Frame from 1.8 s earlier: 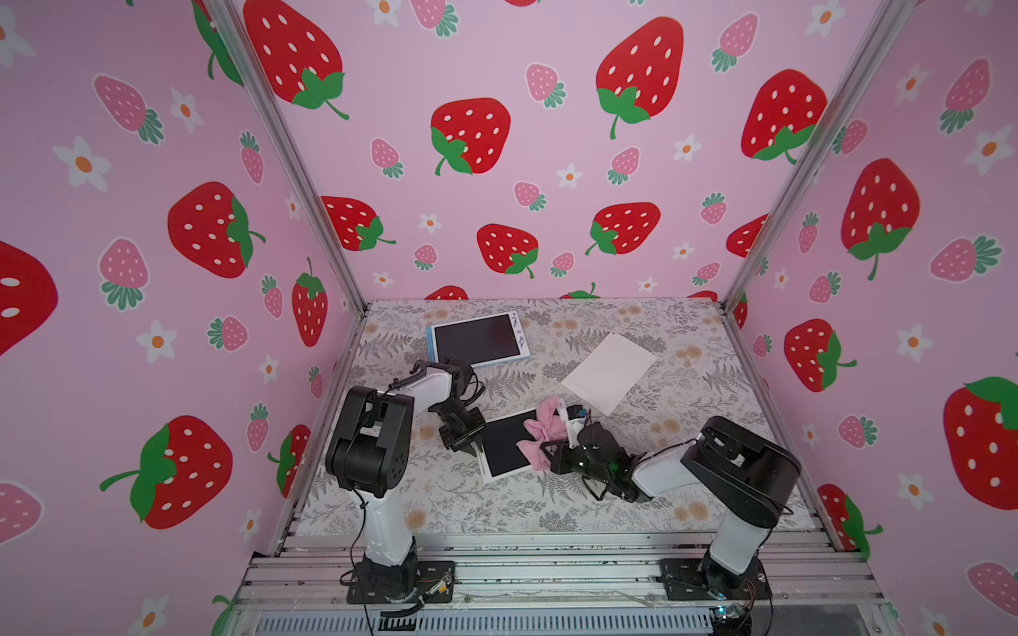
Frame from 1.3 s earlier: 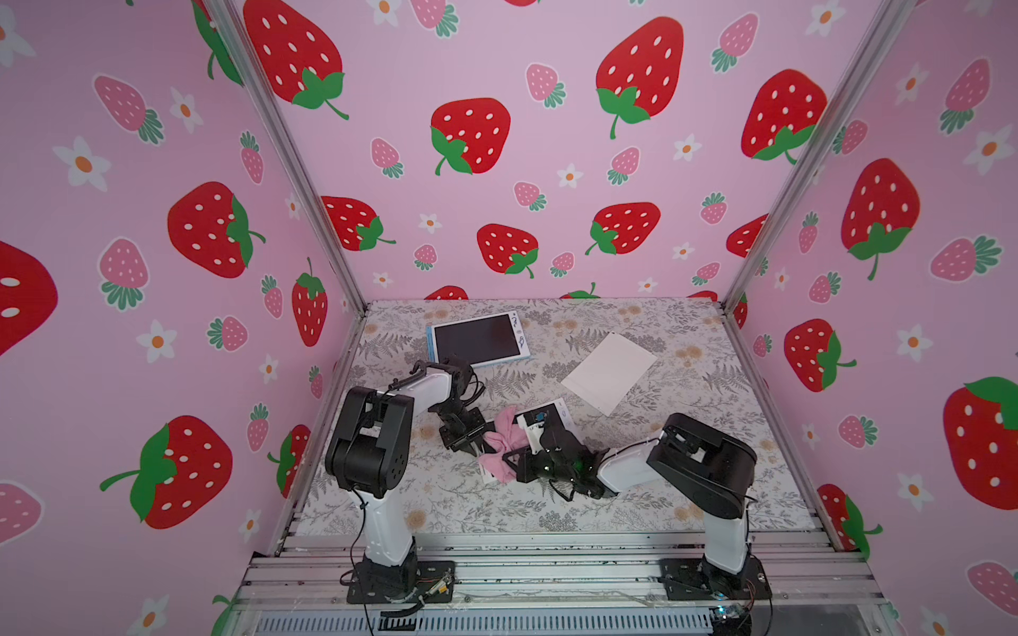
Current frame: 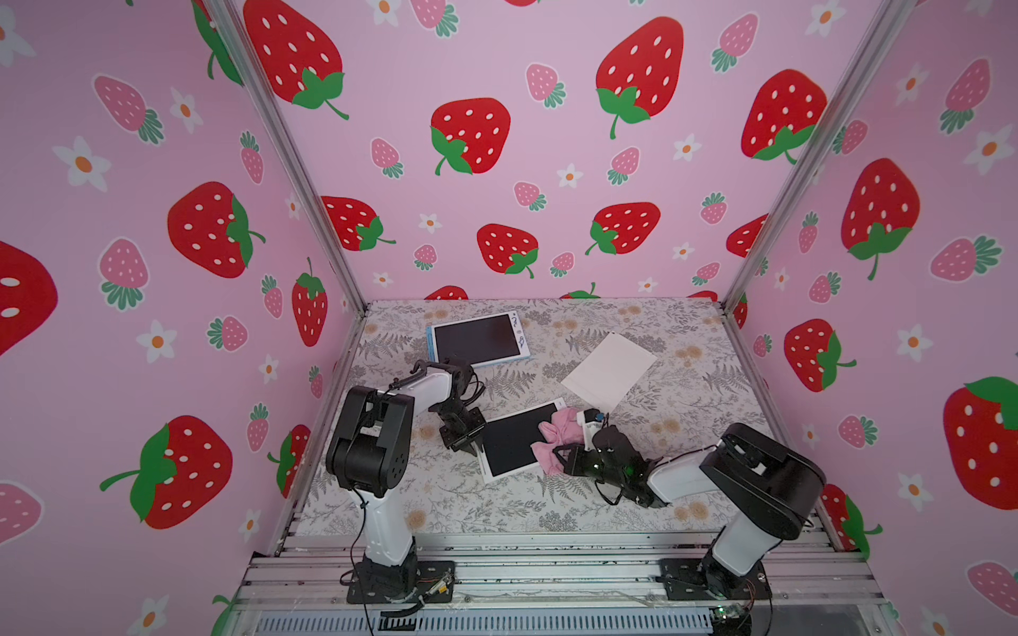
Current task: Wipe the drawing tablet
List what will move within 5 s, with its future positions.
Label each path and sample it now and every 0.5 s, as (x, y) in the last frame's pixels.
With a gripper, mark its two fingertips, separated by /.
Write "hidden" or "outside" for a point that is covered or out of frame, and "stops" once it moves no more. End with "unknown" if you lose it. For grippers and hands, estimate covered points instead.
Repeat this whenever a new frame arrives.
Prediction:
pink cloth: (558, 440) (573, 434) (573, 439) (596, 444) (592, 433) (563, 421) (568, 421) (550, 428) (568, 417) (583, 421) (587, 426)
right gripper: (553, 453)/(555, 447) (568, 442)/(569, 436) (566, 448)/(568, 442) (585, 455)/(586, 447) (584, 443)/(586, 435) (555, 431)/(557, 423) (562, 432)/(563, 425) (542, 436)/(544, 428) (561, 424)/(563, 416) (574, 436)/(575, 428) (570, 438)/(571, 430)

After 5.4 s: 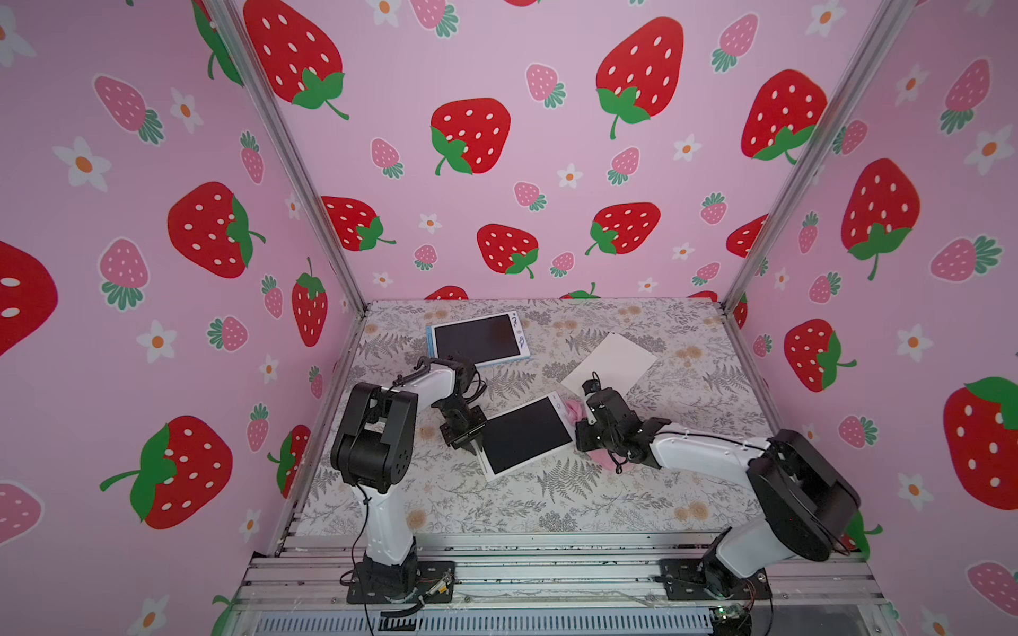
pink cloth: (592, 432) (573, 413) (569, 418) (563, 423) (569, 415) (573, 410) (574, 414) (570, 418) (565, 423) (591, 408) (562, 411)
left gripper: (476, 455)/(484, 448) (476, 455)/(484, 448) (476, 455)/(484, 448) (476, 455)/(484, 448) (476, 453)/(484, 448) (476, 453)/(484, 448) (472, 453)/(480, 448) (470, 452)/(478, 448) (468, 451)/(476, 447) (467, 445)/(475, 442) (466, 435)/(474, 434)
right gripper: (576, 439)/(577, 431) (562, 412)/(563, 404) (557, 417)/(558, 409) (547, 421)/(549, 413) (550, 414)/(552, 406) (555, 409)/(557, 401) (550, 415)/(552, 407) (549, 419)/(550, 411) (549, 423)/(550, 415) (576, 415)/(578, 408) (546, 417)/(548, 409)

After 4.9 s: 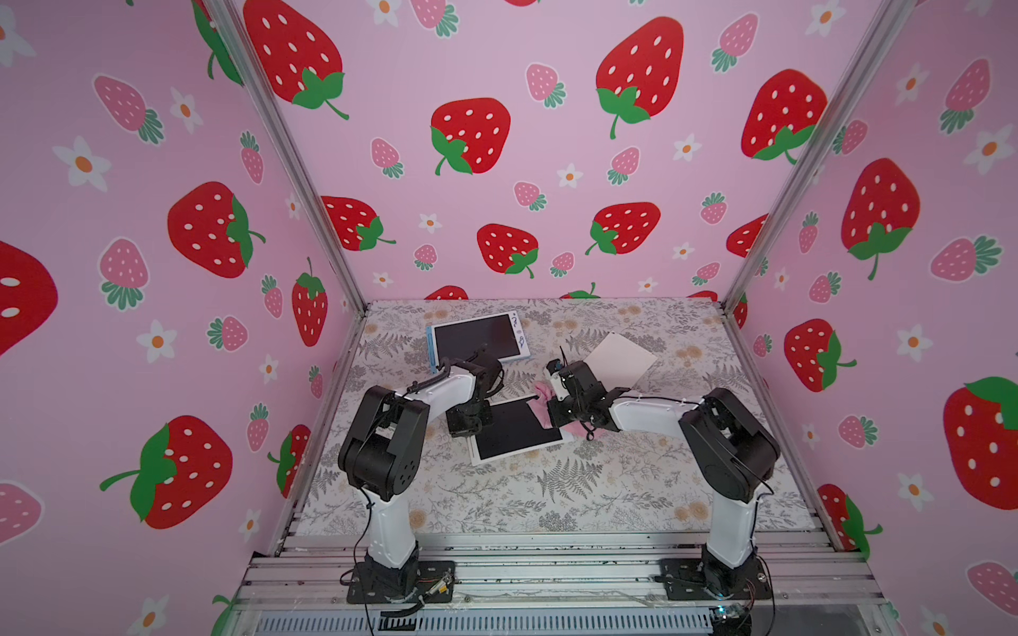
white-framed drawing tablet: (519, 426) (519, 419) (517, 409) (518, 402) (519, 402) (519, 402) (521, 404) (524, 407) (528, 409) (531, 410) (539, 410)
pink cloth: (565, 410) (553, 414) (558, 408) (569, 395) (573, 400) (569, 392) (574, 382) (582, 374) (584, 375) (574, 392) (582, 400)
left gripper: (466, 437)/(474, 436) (467, 427)/(475, 426) (468, 419)/(476, 417) (470, 413)/(478, 412) (469, 409)/(476, 408) (468, 409)/(476, 407) (467, 412)/(477, 408) (466, 416)/(479, 410) stops
right gripper: (547, 417)/(549, 409) (543, 418)/(545, 410) (545, 411)/(547, 403) (551, 397)/(552, 389) (552, 402)/(553, 394) (546, 395)/(548, 387) (553, 381)/(554, 373) (565, 368)/(566, 360) (569, 367)/(571, 359) (558, 391)/(560, 383) (564, 399)/(566, 391)

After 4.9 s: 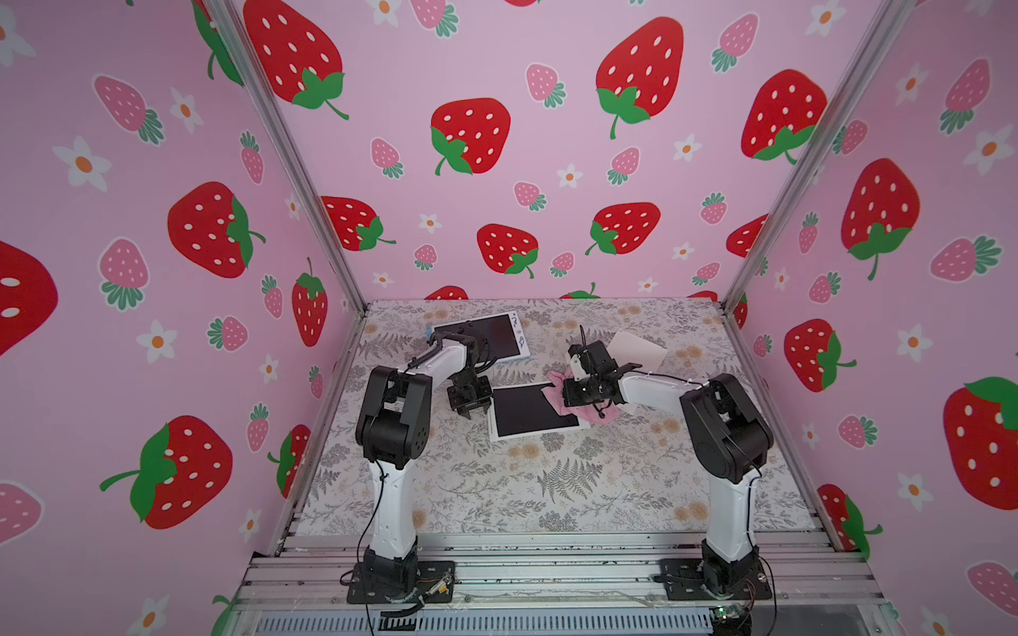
pink cloth: (581, 401) (588, 398) (588, 398) (585, 399) (557, 397) (532, 392) (519, 393) (511, 418) (531, 420) (544, 419) (543, 400)
right gripper: (563, 399)/(565, 391) (571, 396)/(573, 388) (572, 395)/(573, 387) (564, 391)/(565, 383) (544, 397)/(545, 389) (524, 397)/(525, 389) (506, 404)/(507, 396) (496, 425)/(498, 418) (520, 425)/(522, 417) (534, 420)/(536, 412) (531, 404)/(533, 396)

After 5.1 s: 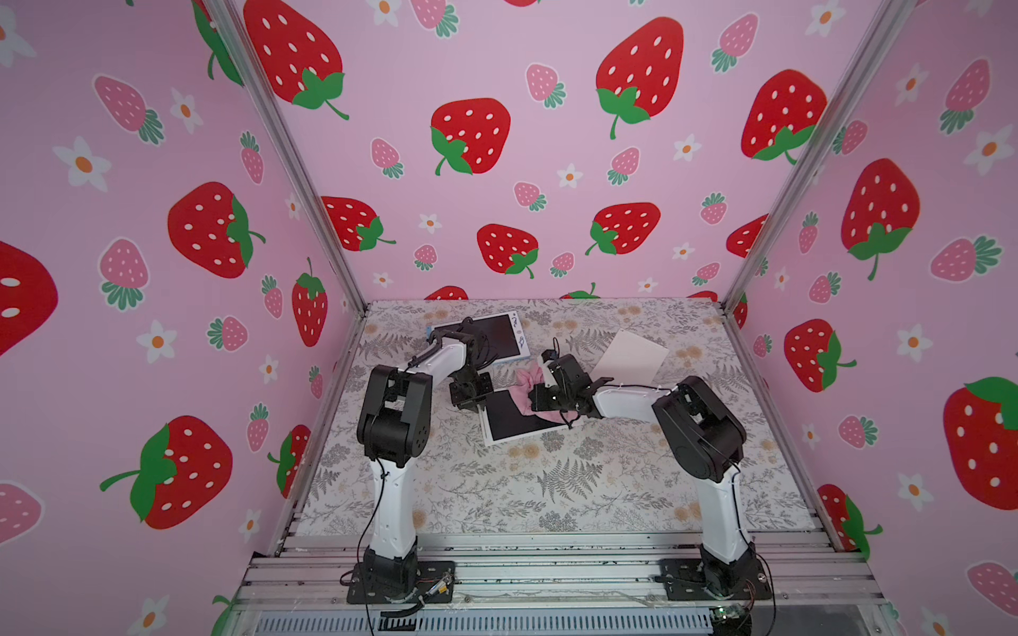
pink cloth: (542, 396) (579, 395) (598, 387) (589, 384) (582, 394) (583, 394) (585, 394) (586, 394) (588, 395) (589, 396) (607, 388)
right gripper: (530, 401)/(531, 393) (561, 393)/(563, 385) (581, 376)/(583, 368) (575, 368)/(577, 361) (564, 384)/(568, 378) (563, 385)/(568, 380) (564, 384)/(569, 379) (564, 383)/(569, 379) (566, 383)/(570, 378) (568, 383)/(571, 377) (595, 369)/(598, 363)

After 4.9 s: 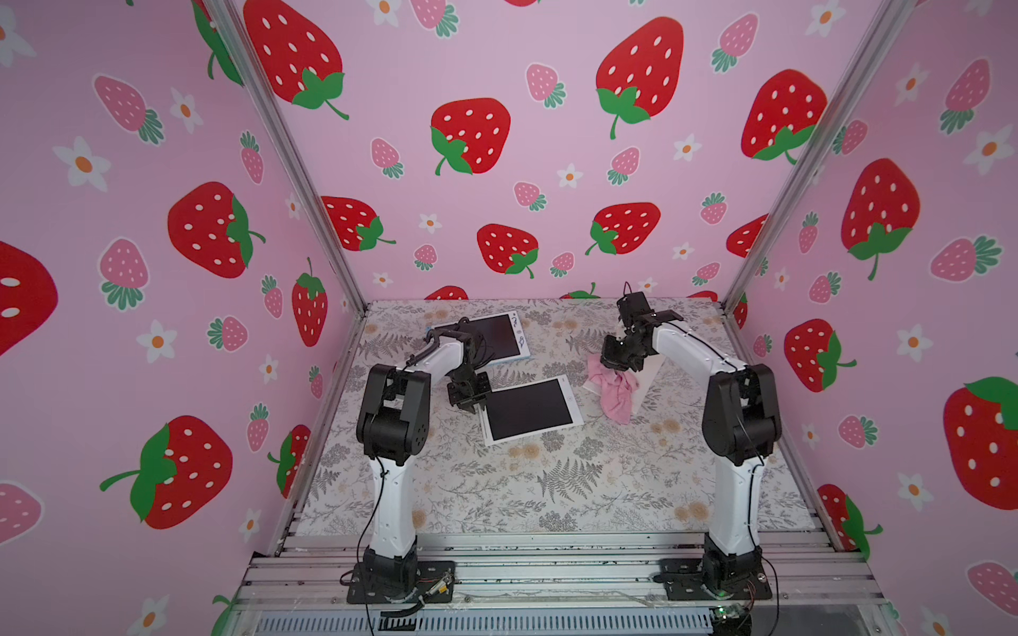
pink cloth: (614, 386) (577, 396) (579, 397) (584, 401) (639, 421) (672, 432) stops
right gripper: (604, 364)/(608, 358) (557, 388)/(560, 382) (557, 390)/(560, 383) (562, 394)/(565, 388) (611, 400)/(621, 401) (621, 393)/(637, 397) (594, 390)/(598, 387) (577, 399)/(563, 386) (581, 400)/(567, 387) (584, 404)/(571, 392) (587, 420)/(573, 409)

